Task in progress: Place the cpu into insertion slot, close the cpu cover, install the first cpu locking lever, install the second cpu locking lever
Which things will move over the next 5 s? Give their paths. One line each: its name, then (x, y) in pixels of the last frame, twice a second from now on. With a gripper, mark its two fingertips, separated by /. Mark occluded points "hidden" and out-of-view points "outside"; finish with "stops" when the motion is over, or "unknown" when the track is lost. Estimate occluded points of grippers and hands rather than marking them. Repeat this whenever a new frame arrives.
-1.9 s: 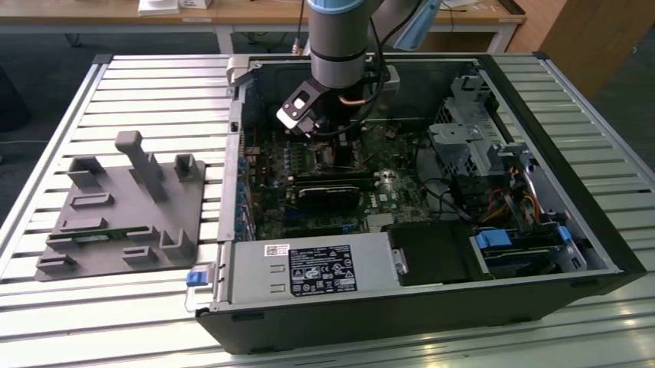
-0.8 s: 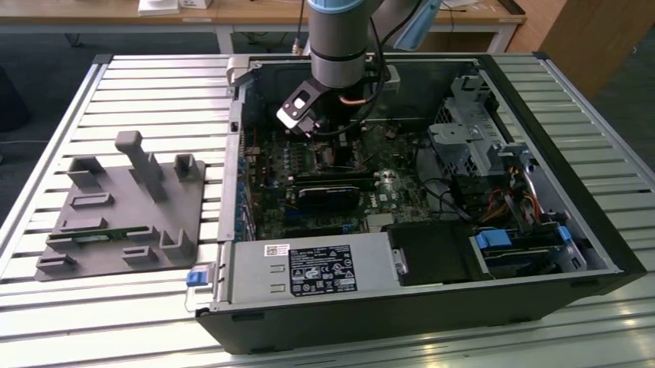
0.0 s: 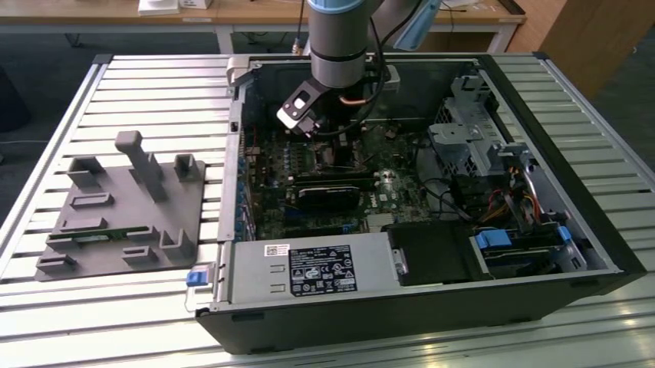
gripper: (338, 172)/(335, 154) (338, 173)/(334, 152) (338, 172)/(335, 151) (338, 172)/(335, 151) (338, 172)/(335, 151) (339, 171)/(335, 150) (339, 168)/(335, 147) (339, 166)/(336, 150) (338, 163)/(337, 154) stops

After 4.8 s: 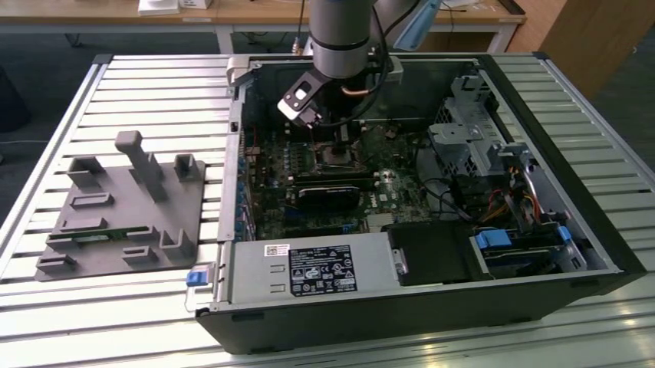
gripper: (338, 158)/(337, 158) (338, 157)/(338, 157) (338, 157)/(338, 157) (338, 156)/(338, 156) (338, 154)/(338, 154) (339, 150)/(338, 150) (339, 147)/(339, 146) (340, 142)/(339, 142) (340, 137)/(340, 137) stops

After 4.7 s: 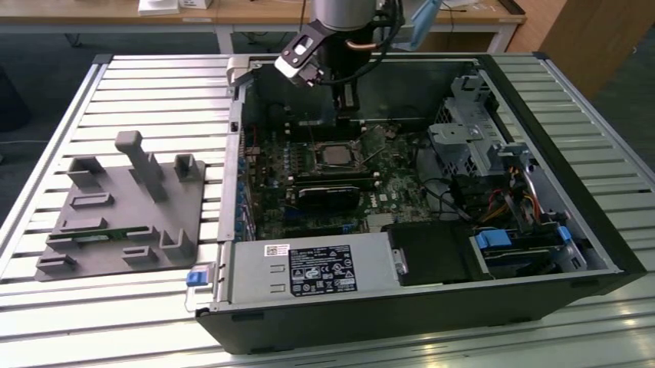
gripper: (341, 132)/(341, 132) (342, 133)/(342, 133) (345, 135)/(345, 135) (351, 135)/(351, 135) (353, 137)/(353, 137) (360, 138)/(360, 138) (367, 139)/(367, 138) (369, 139)/(369, 139) (370, 139)/(370, 139) (374, 139)/(373, 139) (379, 139)/(378, 139)

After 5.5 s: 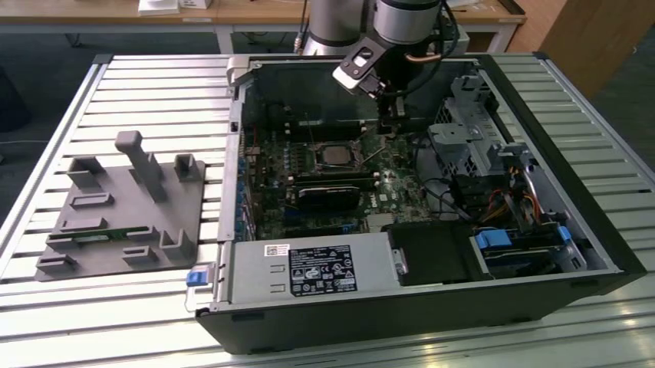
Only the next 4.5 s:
metal CPU socket cover: (372, 141) (372, 141) (372, 141) (372, 141) (372, 141) (372, 141) (372, 141) (367, 139) (362, 137) (357, 136)
gripper: (381, 139)/(381, 139) (384, 138)/(384, 138) (386, 138)/(386, 138) (390, 138)/(390, 138) (393, 139)/(393, 138) (392, 141)/(392, 140) (391, 144)/(391, 143) (384, 144)/(384, 144) (376, 145)/(376, 145) (368, 145)/(368, 145)

